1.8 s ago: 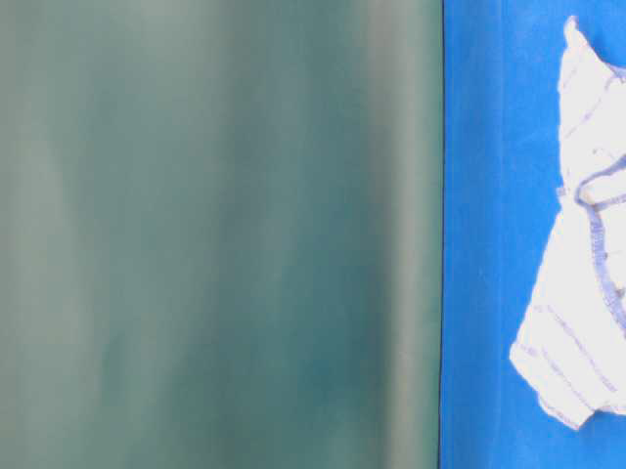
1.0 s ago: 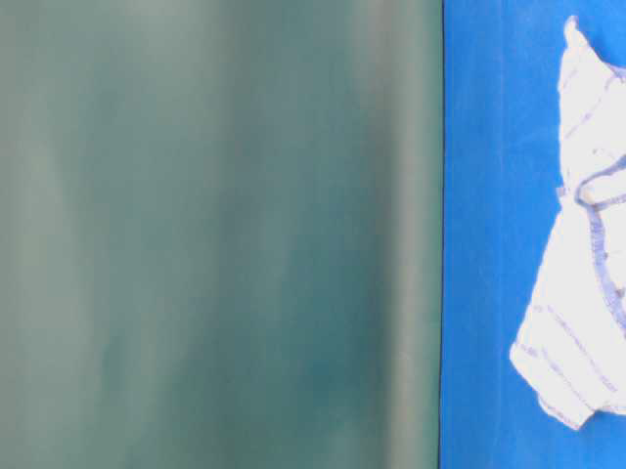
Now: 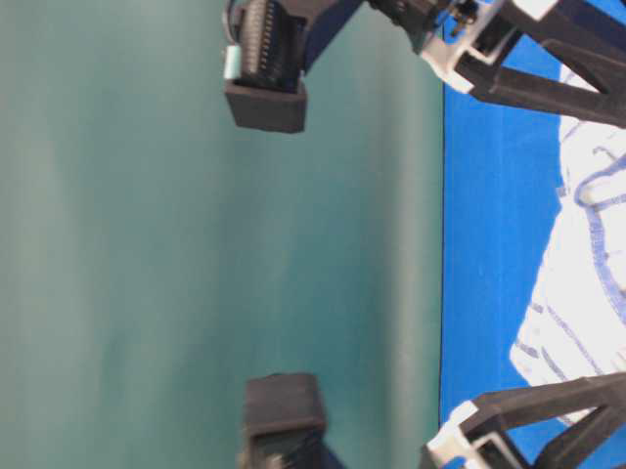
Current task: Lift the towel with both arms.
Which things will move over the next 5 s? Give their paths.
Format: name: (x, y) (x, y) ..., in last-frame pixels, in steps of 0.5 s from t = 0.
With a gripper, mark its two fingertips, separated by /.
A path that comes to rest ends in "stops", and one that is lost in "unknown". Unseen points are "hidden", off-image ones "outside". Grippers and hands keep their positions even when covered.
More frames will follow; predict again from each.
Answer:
white towel with blue stripes: (590, 254) (590, 254) (576, 242) (373, 267) (281, 266) (224, 257) (454, 171) (603, 122) stops
left gripper: (624, 383)/(624, 454) (624, 383)/(624, 400) (576, 389)/(579, 399) (221, 421)/(222, 429) outside outside (4, 413)/(0, 467) (148, 405)/(155, 467) (438, 392)/(498, 467) (602, 383)/(616, 457) (624, 365)/(624, 399)
right gripper: (624, 119)/(624, 86) (624, 126)/(624, 114) (562, 130)/(566, 121) (202, 118)/(208, 110) outside outside (4, 120)/(17, 111) (136, 123)/(149, 87) (415, 98)/(463, 30) (597, 103)/(608, 67) (624, 111)/(624, 90)

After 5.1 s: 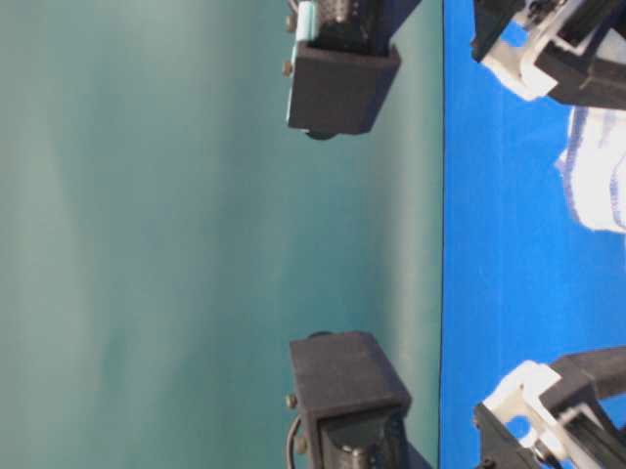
white towel with blue stripes: (601, 119) (514, 165) (427, 211) (188, 220) (167, 231) (231, 235) (484, 228) (579, 225) stops
left gripper: (624, 362)/(624, 386) (480, 364)/(483, 382) (335, 367)/(339, 378) (97, 378)/(103, 387) (24, 378)/(30, 389) (30, 373)/(37, 383) (44, 361)/(54, 370) (235, 369)/(267, 397) (453, 379)/(496, 423) (558, 376)/(577, 414) (614, 381)/(624, 386)
right gripper: (624, 112)/(624, 93) (454, 121)/(457, 107) (282, 129)/(289, 121) (55, 135)/(62, 127) outside (10, 148)/(19, 140) (30, 156)/(41, 147) (216, 148)/(243, 124) (434, 137)/(467, 106) (554, 137)/(566, 119) (624, 139)/(624, 132)

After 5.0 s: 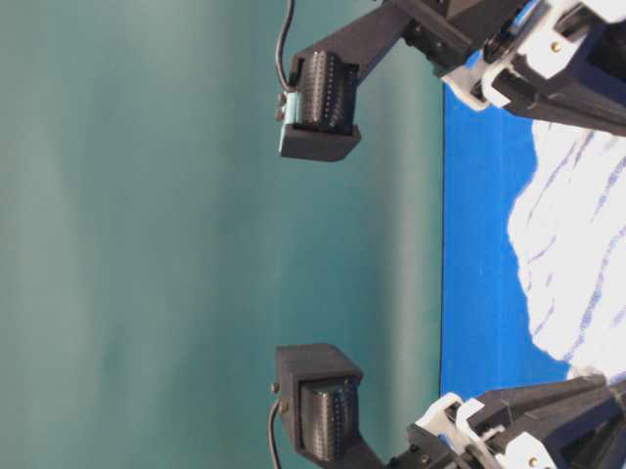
white towel with blue stripes: (579, 227) (577, 244) (418, 264) (325, 269) (233, 275) (337, 220) (552, 174) (583, 186) (584, 189) (585, 194) (587, 199)
left gripper: (614, 381)/(624, 386) (585, 401)/(594, 410) (285, 408)/(293, 418) (178, 411)/(186, 420) (74, 413)/(80, 421) (11, 397)/(19, 407) (67, 394)/(79, 407) (269, 428)/(291, 448) (436, 450)/(459, 467) (521, 458)/(534, 467) (606, 467)/(608, 467)
right gripper: (624, 139)/(624, 132) (624, 139)/(624, 131) (272, 146)/(280, 139) outside outside outside (93, 134)/(103, 124) (254, 137)/(281, 112) (424, 140)/(455, 109) (514, 141)/(531, 120) (605, 142)/(608, 131)

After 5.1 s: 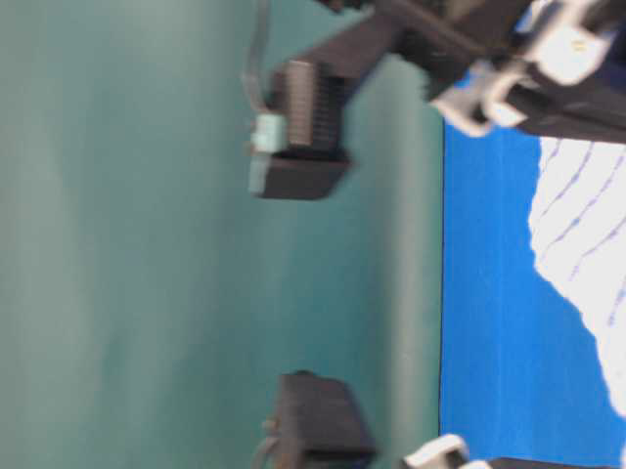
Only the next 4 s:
white towel with blue stripes: (587, 200) (454, 232) (277, 225) (209, 225) (262, 228) (471, 245) (583, 254) stops
left gripper: (624, 467)/(624, 467) (304, 467)/(309, 467) (43, 464)/(49, 467) (8, 448)/(14, 458) (9, 440)/(16, 450) (32, 421)/(42, 432) (109, 420)/(116, 431) (340, 414)/(372, 447) (469, 412)/(530, 467)
right gripper: (624, 142)/(624, 134) (346, 134)/(353, 127) (90, 147)/(98, 139) outside outside outside (59, 147)/(70, 135) (295, 131)/(324, 108) (445, 125)/(496, 99)

